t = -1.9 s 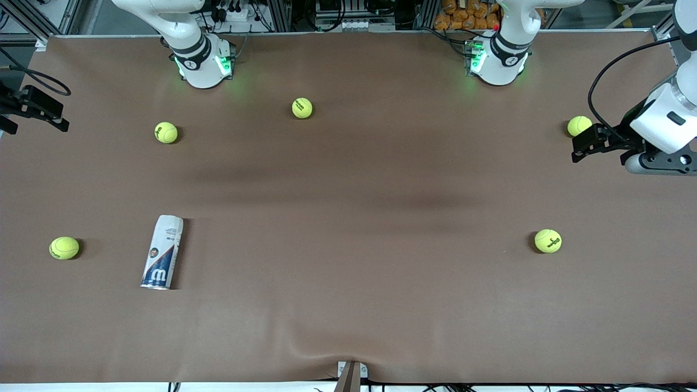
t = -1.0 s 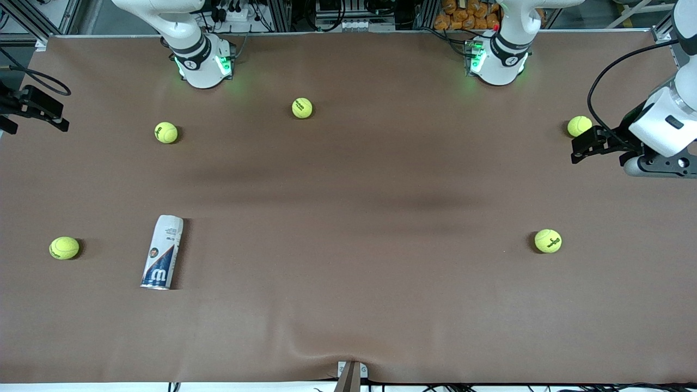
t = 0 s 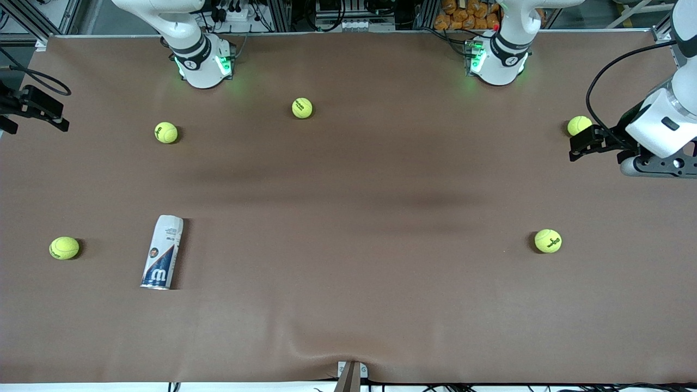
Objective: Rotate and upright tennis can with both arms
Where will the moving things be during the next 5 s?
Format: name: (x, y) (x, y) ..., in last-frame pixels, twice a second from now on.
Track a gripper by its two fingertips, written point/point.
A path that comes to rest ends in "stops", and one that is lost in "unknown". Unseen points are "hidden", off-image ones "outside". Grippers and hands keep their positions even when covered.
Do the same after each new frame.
robot's right gripper: (18, 130)/(66, 127) (18, 130)/(66, 127) (18, 130)/(66, 127) (18, 130)/(66, 127) (18, 130)/(66, 127) (18, 130)/(66, 127) (18, 130)/(66, 127) (18, 130)/(66, 127) (18, 130)/(66, 128) (29, 137)/(75, 135) (95, 172)/(134, 165)

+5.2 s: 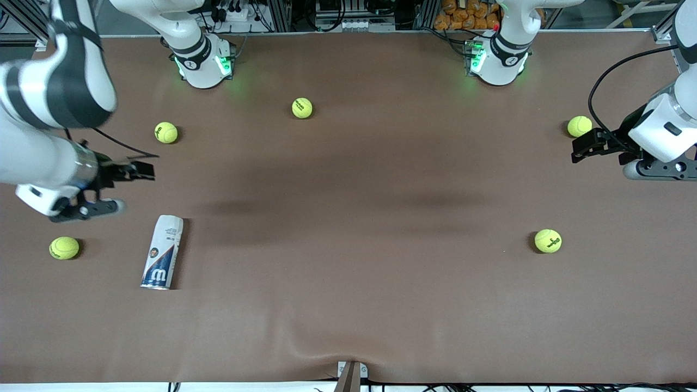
white and blue tennis ball can: (162, 253) (162, 253) (162, 253) (162, 253) (162, 253) (162, 253) (162, 253) (162, 253) (162, 253) (201, 250) (244, 246)
robot's right gripper: (113, 183)/(150, 176) (147, 198)/(180, 196) (160, 210)/(191, 213) (152, 215)/(183, 218) (147, 225)/(178, 228) (143, 234)/(174, 238) (146, 240)/(176, 244) (148, 241)/(174, 244) (151, 242)/(175, 244) (160, 244)/(184, 244) (223, 231)/(246, 225)

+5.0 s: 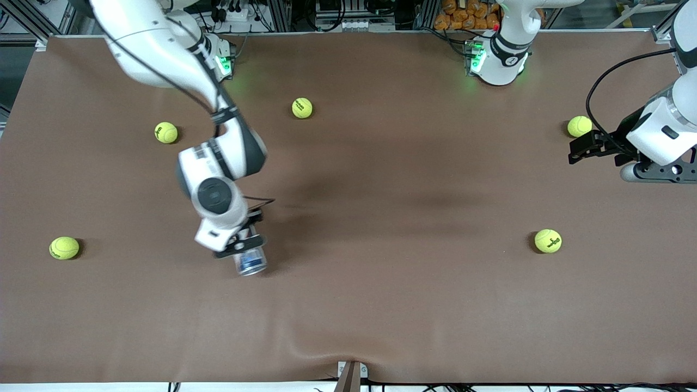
white and blue tennis ball can: (246, 246) (293, 223) (340, 200) (356, 196) (357, 196) (357, 189) (358, 183) (358, 177) stops
robot's left gripper: (572, 161)/(614, 162) (572, 161)/(615, 162) (573, 161)/(615, 162) (572, 161)/(614, 162) (561, 162)/(600, 164) (543, 172)/(571, 173) (521, 175)/(540, 177) (503, 178)/(516, 181) (481, 180)/(490, 183) (459, 182)/(464, 186) (429, 180)/(434, 186)
robot's right gripper: (226, 231)/(249, 224) (287, 214)/(304, 199) (332, 204)/(337, 185) (344, 207)/(348, 185) (338, 199)/(348, 175) (227, 175)/(262, 155) (87, 157)/(139, 149) (38, 157)/(82, 157) (46, 148)/(87, 148) (39, 151)/(82, 150) (18, 147)/(64, 146)

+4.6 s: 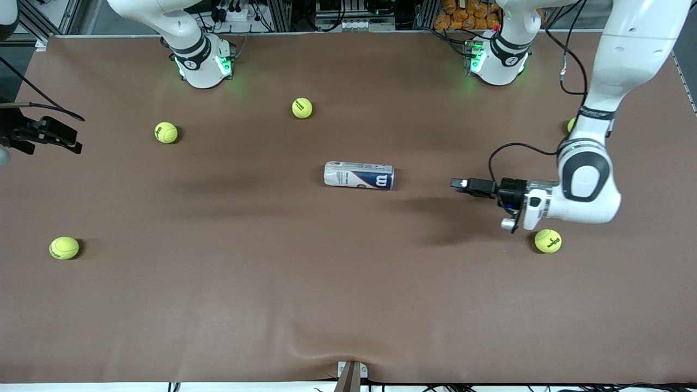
white and blue tennis ball can: (358, 175) (358, 175) (358, 175) (358, 175) (358, 175) (358, 176) (356, 177) (356, 173) (369, 162) (357, 157) (352, 162)
robot's left gripper: (450, 183)/(454, 188) (424, 179)/(429, 185) (403, 181)/(408, 186) (393, 176)/(400, 181) (384, 172)/(390, 177) (380, 174)/(383, 177) (381, 179)/(381, 179) (376, 173)/(377, 173) (382, 159)/(383, 159) (356, 146)/(357, 145) (339, 152)/(341, 151)
robot's right gripper: (34, 150)/(78, 149) (14, 146)/(61, 146) (8, 145)/(56, 144) stops

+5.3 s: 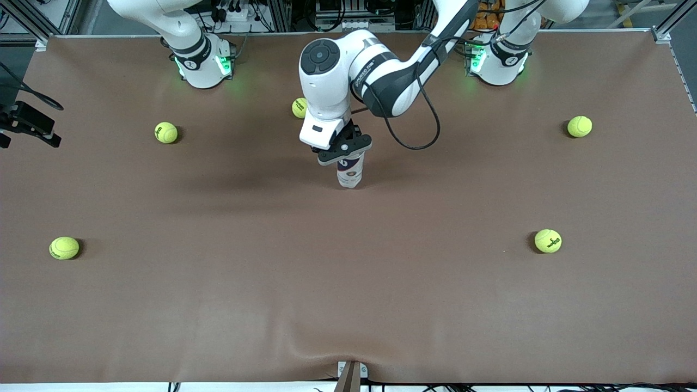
white and blue tennis ball can: (351, 162) (356, 163) (361, 161) stops
robot's left gripper: (337, 154)/(338, 153) (342, 157)/(343, 156) (340, 158)/(346, 156) (332, 160)/(349, 153) (329, 156)/(356, 144) (344, 158)/(376, 142) (407, 180)/(444, 164) (473, 207)/(511, 192) (530, 217)/(569, 202) (581, 200)/(624, 188) (589, 160)/(633, 149)
robot's right gripper: (10, 144)/(57, 143) (10, 144)/(57, 143) (10, 144)/(57, 143) (10, 144)/(57, 143) (10, 144)/(57, 143) (10, 144)/(57, 143) (10, 144)/(57, 143) (10, 144)/(57, 143) (12, 144)/(58, 143) (19, 145)/(64, 143) (73, 165)/(117, 157)

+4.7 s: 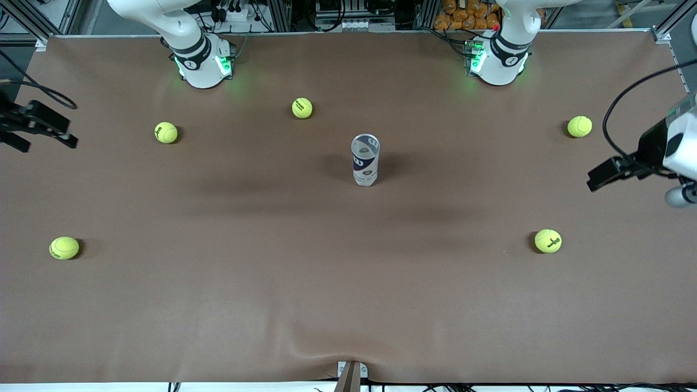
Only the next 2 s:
robot's left gripper: (592, 188)/(635, 177) (588, 138)/(630, 127) (589, 134)/(631, 123) (595, 154)/(640, 145) (628, 154)/(671, 145)
robot's right gripper: (29, 148)/(73, 144) (102, 179)/(146, 169) (147, 195)/(190, 183) (144, 192)/(188, 185) (45, 148)/(90, 150)

